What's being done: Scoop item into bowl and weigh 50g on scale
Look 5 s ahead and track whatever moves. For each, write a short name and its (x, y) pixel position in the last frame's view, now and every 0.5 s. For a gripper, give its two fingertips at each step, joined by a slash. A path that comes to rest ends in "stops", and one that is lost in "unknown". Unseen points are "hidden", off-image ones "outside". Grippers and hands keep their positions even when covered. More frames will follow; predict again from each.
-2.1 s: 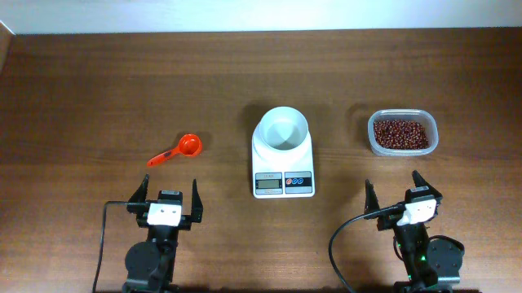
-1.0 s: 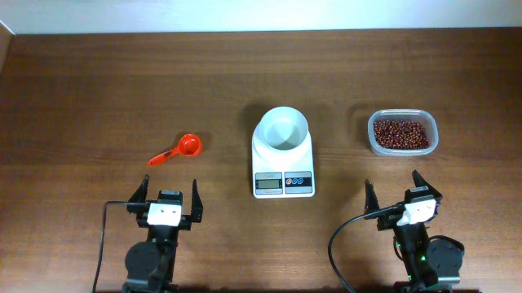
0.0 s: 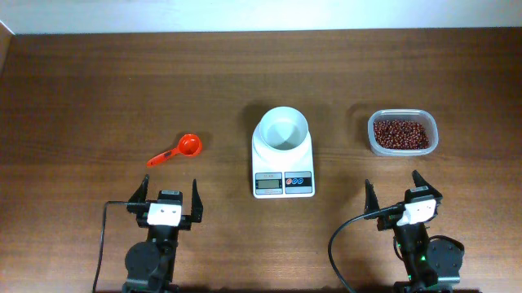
red measuring scoop: (178, 149) (178, 149) (178, 149) (178, 149) (178, 149) (178, 149) (178, 149) (178, 149) (178, 148) (181, 140) (188, 124)
robot's left gripper: (148, 176)/(193, 180) (148, 176)/(193, 180) (148, 176)/(193, 180) (148, 176)/(193, 180) (148, 176)/(193, 180) (118, 174)/(168, 168) (95, 58)/(158, 65) (160, 107)/(192, 131) (158, 141)/(180, 158) (174, 147)/(182, 153) (180, 123)/(203, 122)
robot's right gripper: (369, 182)/(412, 173) (374, 177)/(418, 170) (442, 117)/(502, 121) outside outside outside outside outside outside outside outside/(455, 1)

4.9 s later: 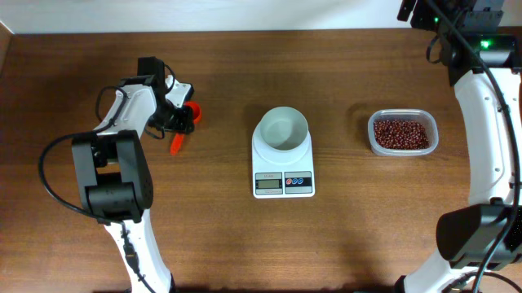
red measuring scoop: (186, 125) (193, 124) (189, 119) (194, 73) hidden hidden hidden hidden (351, 1) (405, 94) (422, 123)
robot's left gripper: (180, 128)/(193, 129) (188, 128)/(201, 127) (188, 123)/(193, 121) (199, 66)/(199, 66) outside outside outside outside outside (163, 41)/(184, 14) (159, 47)/(182, 20)
robot's right gripper: outside (406, 2)/(452, 9) (401, 9)/(446, 16) (376, 14)/(408, 20) outside outside outside outside (381, 1)/(381, 2) (426, 86)/(426, 86) (435, 112)/(435, 112)

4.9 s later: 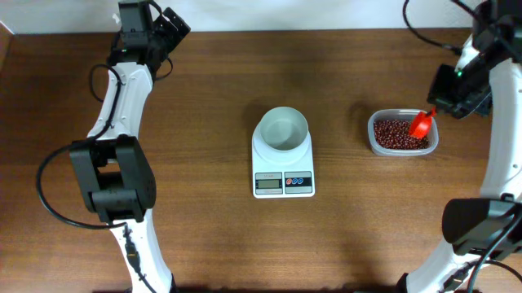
red measuring scoop: (423, 122) (417, 129) stops
robot's left gripper: (159, 47)/(182, 20) (159, 48)/(183, 22) (160, 49)/(183, 22) (163, 50)/(186, 24) (192, 76)/(226, 65) (249, 91)/(249, 91) (263, 96)/(263, 96) (299, 159)/(299, 159) (286, 177)/(286, 177) (290, 179)/(290, 179) (290, 179)/(290, 179)
robot's right gripper: (437, 111)/(437, 111) (426, 117)/(426, 117) (418, 127)/(419, 127) (407, 104)/(449, 107) (408, 100)/(450, 102) stops

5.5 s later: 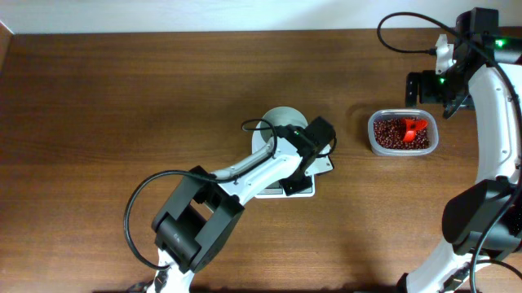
robot's left gripper: (289, 182)/(289, 182) (290, 185)/(290, 185) (288, 188)/(288, 188) (288, 184)/(288, 184) (287, 169)/(287, 169) (293, 171)/(293, 171) (142, 53)/(143, 53) (161, 62)/(168, 62) (116, 77)/(159, 70) stops
robot's right gripper: (408, 100)/(450, 102) (408, 100)/(450, 102) (408, 100)/(450, 102) (408, 100)/(450, 102) (408, 100)/(450, 102) (408, 100)/(450, 102) (408, 100)/(450, 102) (408, 100)/(450, 102) (408, 100)/(450, 102) (408, 100)/(450, 102) (383, 72)/(383, 72)

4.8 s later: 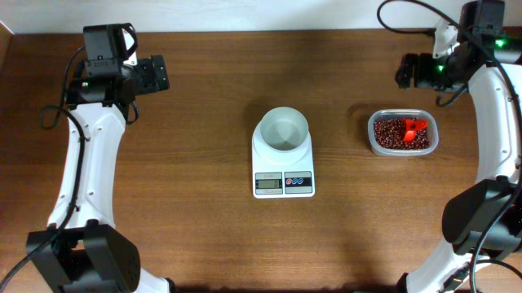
robot's left gripper: (116, 77)/(159, 70) (116, 77)/(159, 70) (116, 77)/(159, 70) (116, 77)/(159, 70) (116, 77)/(159, 70) (116, 77)/(160, 70) (254, 127)/(283, 153) (235, 127)/(264, 163) (224, 120)/(248, 156) (241, 134)/(240, 175) (240, 133)/(238, 174)
robot's right gripper: (396, 76)/(432, 79) (321, 59)/(321, 59) (283, 119)/(284, 118) (284, 152)/(284, 151) (296, 93)/(302, 91) (411, 34)/(434, 35) (424, 33)/(448, 35) stops

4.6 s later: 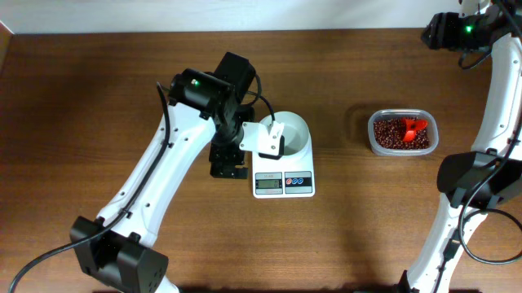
robot's right gripper: (423, 35)/(447, 37) (423, 36)/(447, 39) (423, 36)/(447, 39) (423, 50)/(447, 54) (422, 75)/(446, 82) (412, 92)/(437, 100) (399, 123)/(424, 130) (416, 123)/(420, 124) (421, 120)/(439, 123) (413, 130)/(420, 131) (411, 132)/(411, 132)

